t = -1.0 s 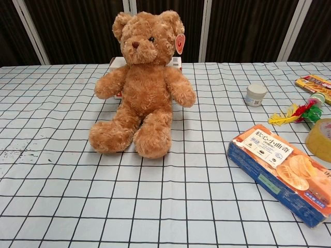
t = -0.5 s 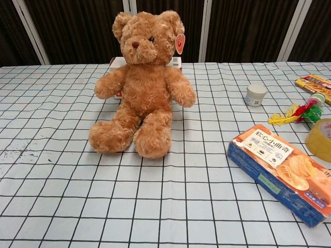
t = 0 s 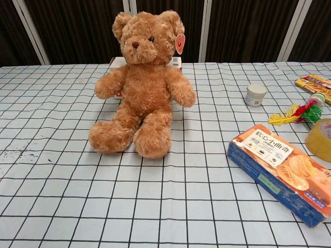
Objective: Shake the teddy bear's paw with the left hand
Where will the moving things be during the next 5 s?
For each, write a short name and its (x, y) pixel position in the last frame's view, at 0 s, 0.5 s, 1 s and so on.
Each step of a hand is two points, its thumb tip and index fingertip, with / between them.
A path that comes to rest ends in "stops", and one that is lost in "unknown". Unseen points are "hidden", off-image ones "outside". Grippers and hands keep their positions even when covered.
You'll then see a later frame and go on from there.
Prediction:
left robot hand: outside (4, 67)/(0, 61) (58, 77)/(55, 72) (99, 85)/(97, 77) (109, 82)/(108, 74) (109, 84)/(107, 76) (107, 82)/(105, 76) (101, 87)/(101, 82) (107, 82)/(106, 77) (104, 91)/(102, 84) (105, 91)/(104, 85)

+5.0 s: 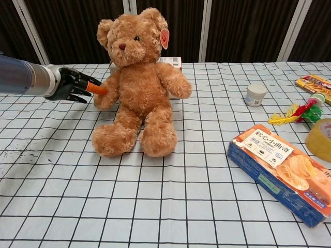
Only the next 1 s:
left robot hand: (105, 91)/(104, 85) (112, 88)/(106, 76) (48, 73)/(55, 45)

